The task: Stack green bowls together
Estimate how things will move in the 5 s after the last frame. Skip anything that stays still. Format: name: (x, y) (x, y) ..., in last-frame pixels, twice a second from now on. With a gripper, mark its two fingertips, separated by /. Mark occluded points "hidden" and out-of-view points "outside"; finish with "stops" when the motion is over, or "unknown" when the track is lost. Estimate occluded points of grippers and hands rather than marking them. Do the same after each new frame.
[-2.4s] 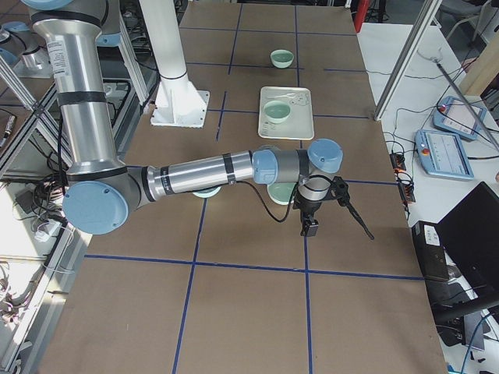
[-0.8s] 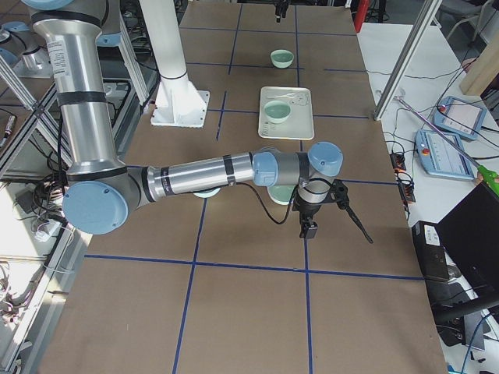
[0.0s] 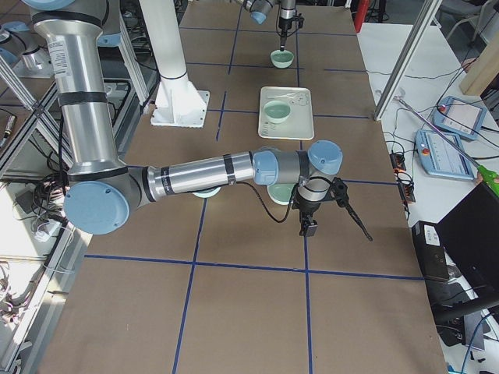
light green bowl: (281, 58) (281, 59) (280, 64) (279, 77) (279, 89) (279, 96) (279, 103) (277, 105) stops
left gripper: (281, 53)/(282, 49) (281, 54)/(281, 51) (279, 60)/(280, 57) (277, 73)/(278, 71) (276, 85)/(277, 82) (276, 92)/(277, 89) (276, 99)/(276, 96) (274, 100)/(275, 97) (283, 84)/(281, 79) (290, 70)/(286, 65) (292, 61)/(288, 56)
right gripper: (309, 237)/(303, 234) (308, 237)/(303, 234) (308, 236)/(302, 233) (308, 234)/(302, 231) (308, 233)/(302, 230) (307, 233)/(301, 230) (307, 233)/(301, 230) (306, 233)/(300, 230) (303, 221)/(298, 217) (299, 213)/(295, 209) (292, 212)/(290, 207)

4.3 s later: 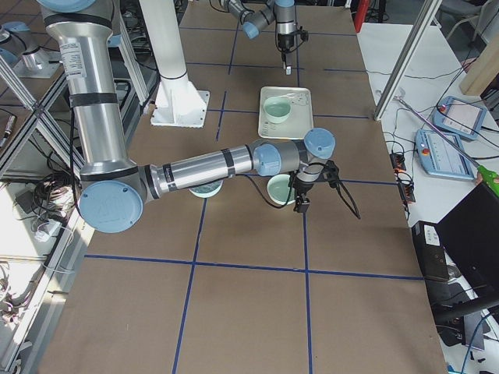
light green bowl: (282, 189) (282, 190) (283, 190) (283, 191) (292, 156) (286, 128) (278, 105) stops
left gripper: (288, 74)/(285, 69) (291, 65)/(287, 59) (294, 56)/(290, 50) (297, 46)/(293, 41) (294, 45)/(290, 39) (292, 46)/(288, 41) (291, 48)/(287, 42) (290, 48)/(287, 43) (290, 49)/(286, 43) (287, 46)/(285, 41) (284, 42)/(283, 37)
right gripper: (301, 213)/(296, 210) (295, 212)/(292, 208) (289, 211)/(287, 205) (283, 210)/(282, 203) (290, 174)/(290, 170) (284, 143)/(284, 139) (277, 118)/(277, 115) (275, 119)/(275, 115) (274, 119)/(274, 115) (278, 131)/(279, 126) (285, 150)/(287, 144)

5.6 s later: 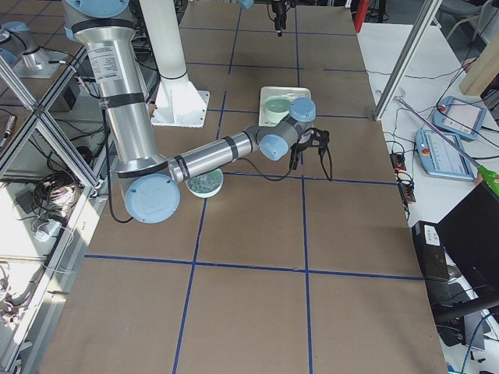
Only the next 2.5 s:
right gripper: (293, 170)/(296, 164) (306, 233)/(303, 229) (309, 247)/(304, 243) (309, 255)/(305, 250) (310, 259)/(305, 255) (310, 259)/(305, 255)

